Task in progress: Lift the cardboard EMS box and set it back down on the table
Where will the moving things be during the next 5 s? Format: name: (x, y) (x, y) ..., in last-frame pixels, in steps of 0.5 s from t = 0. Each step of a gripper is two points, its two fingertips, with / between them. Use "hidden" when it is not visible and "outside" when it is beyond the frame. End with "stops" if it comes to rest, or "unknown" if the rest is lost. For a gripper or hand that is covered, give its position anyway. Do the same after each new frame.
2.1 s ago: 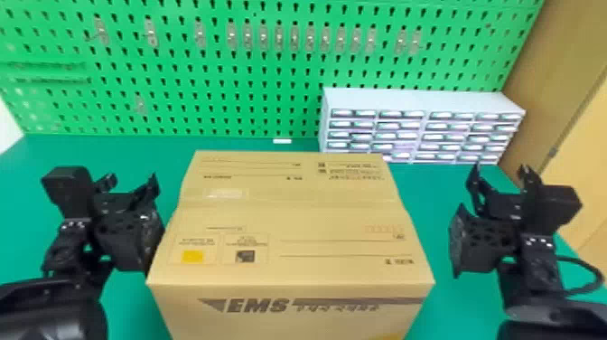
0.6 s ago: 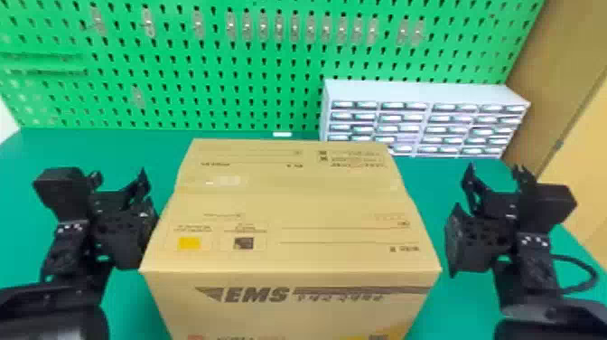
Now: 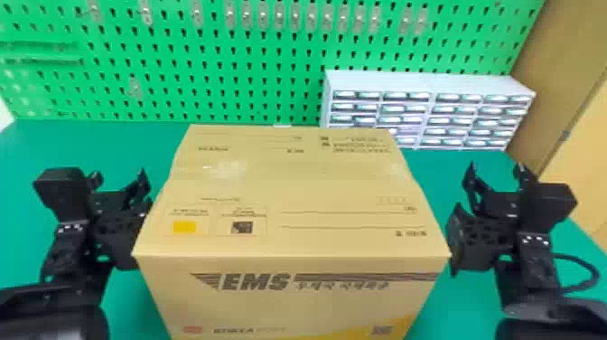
cardboard EMS box: (291, 235) (291, 227) (291, 225) (291, 225) (291, 225) (304, 225) (303, 225) (303, 204) (302, 183) (301, 167) (300, 169)
left gripper: (99, 172)/(143, 169) (99, 172)/(143, 169) (98, 174)/(142, 171) (99, 173)/(143, 170) (120, 169)/(162, 167) (146, 165)/(185, 163) (150, 165)/(189, 163) (145, 142)/(185, 140) (141, 118)/(181, 117) (137, 99)/(178, 98) (135, 101)/(176, 100)
right gripper: (471, 161)/(518, 163) (471, 162)/(518, 164) (473, 163)/(519, 166) (475, 163)/(522, 165) (458, 161)/(503, 162) (437, 155)/(479, 154) (432, 156)/(474, 154) (436, 135)/(480, 132) (440, 114)/(486, 111) (443, 98)/(490, 94) (441, 99)/(488, 95)

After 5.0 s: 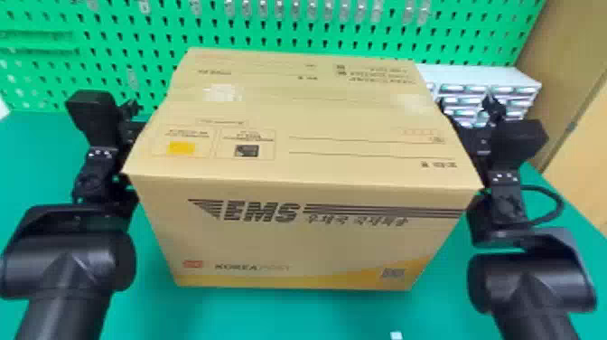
cardboard EMS box: (300, 169) (301, 173) (300, 173) (299, 172) (299, 186) (299, 199) (299, 219) stops
left gripper: (135, 101)/(176, 100) (138, 104)/(179, 104) (134, 104)/(175, 104) (133, 103)/(175, 102) (137, 115)/(178, 114) (141, 128)/(181, 127) (145, 148)/(184, 147) (137, 160)/(176, 159) (109, 162)/(151, 161) (101, 167)/(143, 165) (103, 171)/(145, 168)
right gripper: (441, 99)/(488, 95) (441, 102)/(487, 98) (441, 99)/(488, 95) (440, 99)/(488, 95) (437, 111)/(483, 109) (433, 123)/(477, 123) (428, 146)/(471, 144) (432, 159)/(475, 160) (464, 159)/(510, 162) (478, 164)/(524, 169) (478, 167)/(524, 172)

